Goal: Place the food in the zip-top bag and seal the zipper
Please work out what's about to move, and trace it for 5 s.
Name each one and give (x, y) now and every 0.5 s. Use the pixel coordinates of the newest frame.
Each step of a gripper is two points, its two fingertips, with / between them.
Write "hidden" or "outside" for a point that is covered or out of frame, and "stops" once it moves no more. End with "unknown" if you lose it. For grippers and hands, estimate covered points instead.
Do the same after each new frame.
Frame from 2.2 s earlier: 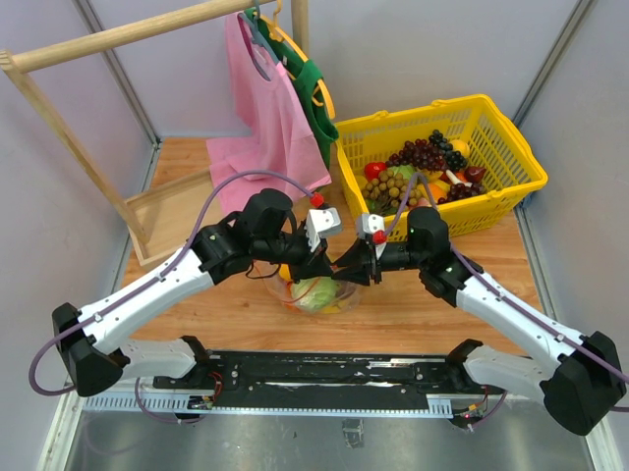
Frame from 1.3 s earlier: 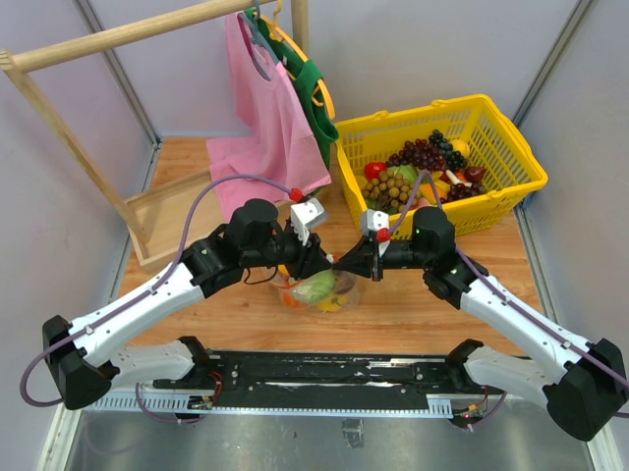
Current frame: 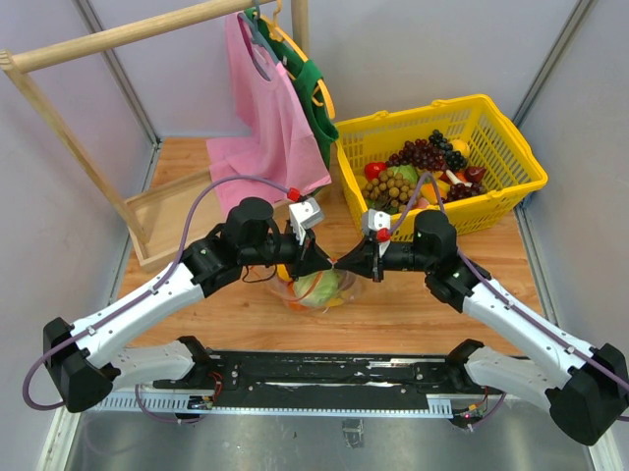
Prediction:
robot's right gripper: (335, 263)/(335, 262) (335, 278)/(335, 260) (319, 281)/(319, 263) (315, 276)/(315, 268) (318, 283)/(318, 268) (315, 274)/(316, 269) (322, 266)/(322, 265) (331, 260)/(331, 259) (338, 265)/(341, 248) (334, 273)/(334, 263) (331, 272)/(331, 271)

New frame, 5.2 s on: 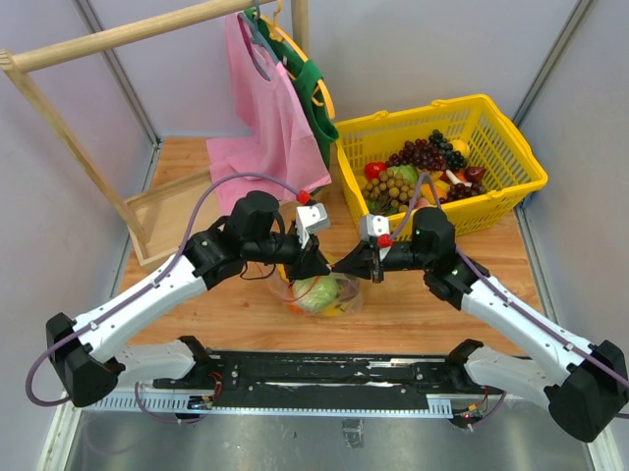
robot's right gripper: (332, 268)/(332, 268) (332, 264)/(332, 263) (333, 262)/(333, 262) (337, 263)/(338, 257) (329, 276)/(330, 256) (323, 268)/(323, 268) (327, 262)/(327, 262) (338, 252)/(338, 251) (336, 264)/(338, 250) (330, 271)/(330, 267) (333, 263)/(334, 262)

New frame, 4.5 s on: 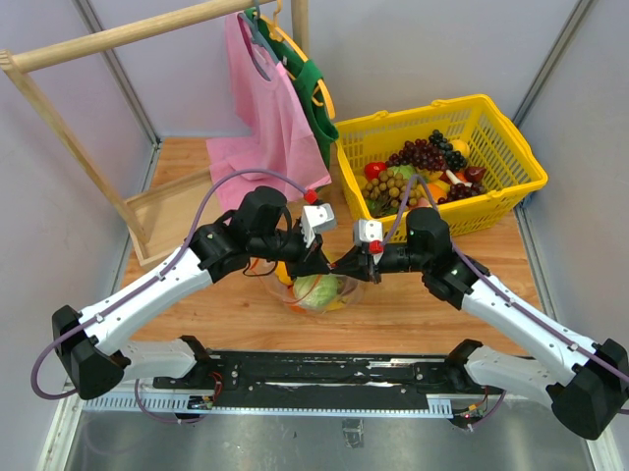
clear zip-top bag of food: (312, 284) (311, 283) (311, 283) (311, 282) (312, 282) (314, 283) (315, 286) (317, 290) (318, 291) (318, 294) (320, 296)
robot's right gripper: (330, 271)/(330, 267) (334, 263)/(334, 262) (338, 262)/(340, 255) (327, 268)/(327, 264) (340, 255)/(341, 254) (338, 264)/(341, 249) (329, 269)/(329, 263) (343, 256)/(343, 255) (364, 245)/(364, 244) (357, 258)/(365, 239) (341, 278)/(341, 256)

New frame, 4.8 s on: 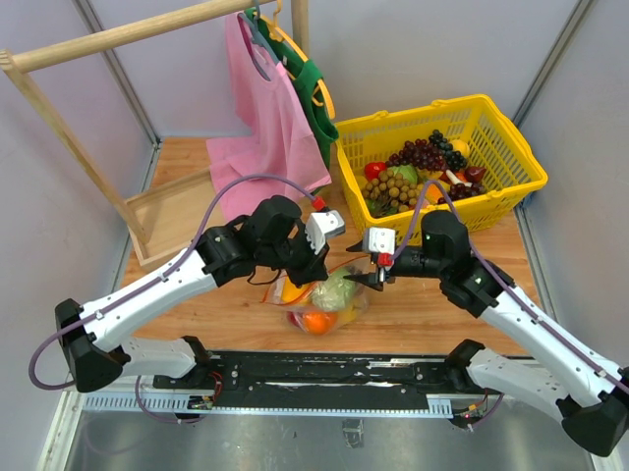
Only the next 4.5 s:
clear zip-top bag of food: (320, 296) (319, 295) (322, 293) (331, 288) (348, 277) (330, 275) (308, 265) (295, 251) (280, 244) (271, 245)
robot's left gripper: (328, 276)/(328, 276) (331, 278)/(331, 279) (331, 272)/(332, 273) (326, 272)/(326, 273) (315, 276)/(315, 276) (293, 270)/(294, 271) (256, 257)/(256, 257) (251, 252)/(251, 252) (238, 259)/(247, 255) (182, 246)/(211, 235)
robot's right gripper: (344, 275)/(346, 251) (338, 277)/(338, 272) (347, 261)/(347, 261) (371, 245)/(372, 244) (398, 237)/(398, 236) (382, 242)/(383, 242) (332, 239)/(337, 230) (372, 225)/(407, 198) (426, 234)/(470, 219) (452, 237)/(500, 232)

